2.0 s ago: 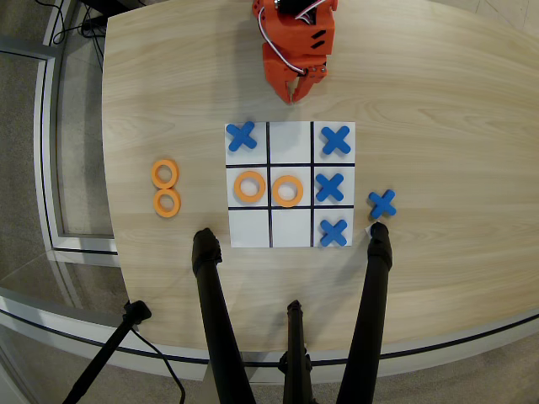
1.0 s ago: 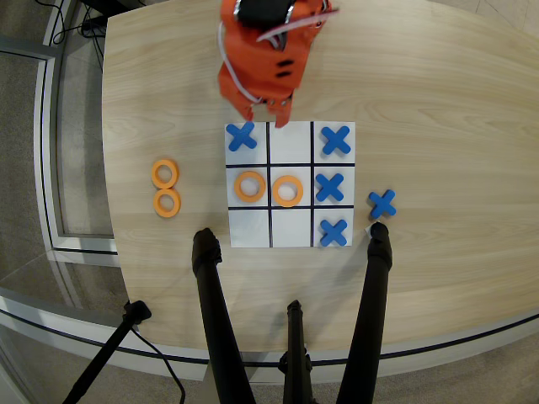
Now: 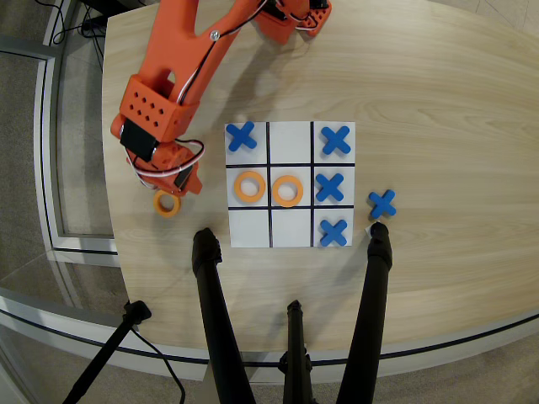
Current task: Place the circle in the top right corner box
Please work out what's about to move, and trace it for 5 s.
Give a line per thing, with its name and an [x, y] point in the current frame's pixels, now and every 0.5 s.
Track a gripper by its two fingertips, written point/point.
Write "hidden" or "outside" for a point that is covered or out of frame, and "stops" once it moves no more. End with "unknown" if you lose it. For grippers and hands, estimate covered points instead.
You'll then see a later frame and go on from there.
orange ring: hidden hidden hidden hidden hidden hidden [244, 181] [260, 204] [257, 224] hidden hidden
gripper: [171, 177]/[197, 191] [163, 176]/[186, 189] [169, 171]/[192, 184] [169, 169]/[192, 182] [175, 130]/[196, 145] [183, 125]/[185, 127] [235, 180]/[239, 181] [273, 206]/[276, 207] [268, 231]/[271, 232] [258, 233]/[260, 234] [260, 231]/[263, 232]

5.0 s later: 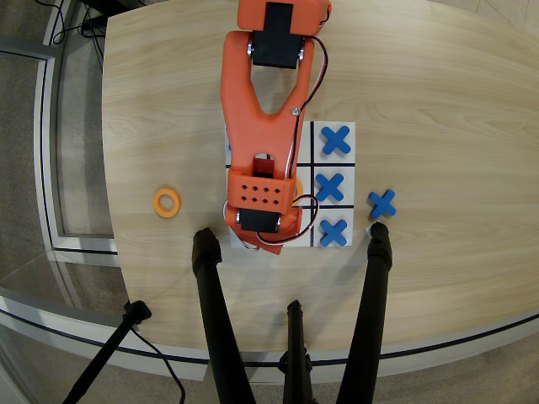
gripper: [260, 231]/[263, 232] [261, 234]/[264, 236] [254, 230]/[264, 234] [285, 109]/[299, 110] [286, 92]/[295, 92] [257, 87]/[257, 87] [215, 16]/[215, 16] stops

